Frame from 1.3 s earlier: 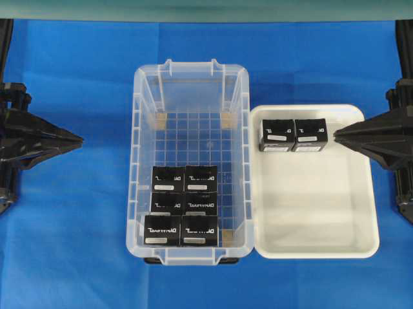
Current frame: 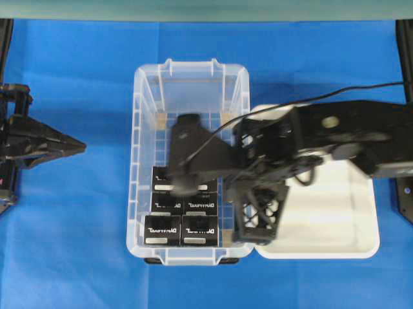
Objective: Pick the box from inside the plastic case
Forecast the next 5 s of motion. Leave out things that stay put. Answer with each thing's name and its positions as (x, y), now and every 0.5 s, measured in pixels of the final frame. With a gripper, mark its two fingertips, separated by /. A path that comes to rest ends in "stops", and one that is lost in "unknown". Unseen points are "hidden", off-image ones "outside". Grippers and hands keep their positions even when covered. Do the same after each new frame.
small black Dynamixel box: (199, 230) (199, 230) (199, 230) (199, 230) (200, 230) (199, 219) (196, 201) (205, 183) (268, 169) (308, 164) (292, 169)
robot's right gripper: (227, 201)/(227, 201) (205, 230)/(203, 211) (197, 242)/(195, 196) (197, 250)/(194, 207) (196, 251)/(194, 209) (194, 231)/(192, 189) (198, 224)/(196, 191) (189, 196)/(187, 165) (272, 162)/(264, 126) (311, 184)/(310, 153) (285, 188)/(284, 160)

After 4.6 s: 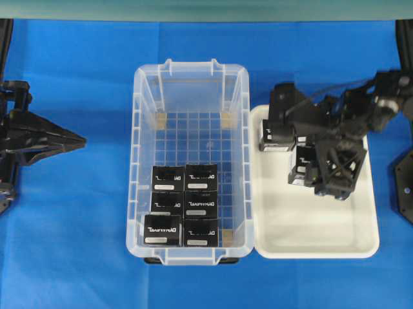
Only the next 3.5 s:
small black Dynamixel box: (307, 167) (288, 170) (280, 172) stops
robot's right gripper: (307, 186)/(306, 157) (282, 189)/(281, 162) (277, 187)/(276, 160) (276, 192)/(275, 156) (266, 185)/(265, 146) (275, 156)/(274, 109) (311, 139)/(312, 85) (354, 144)/(353, 88)

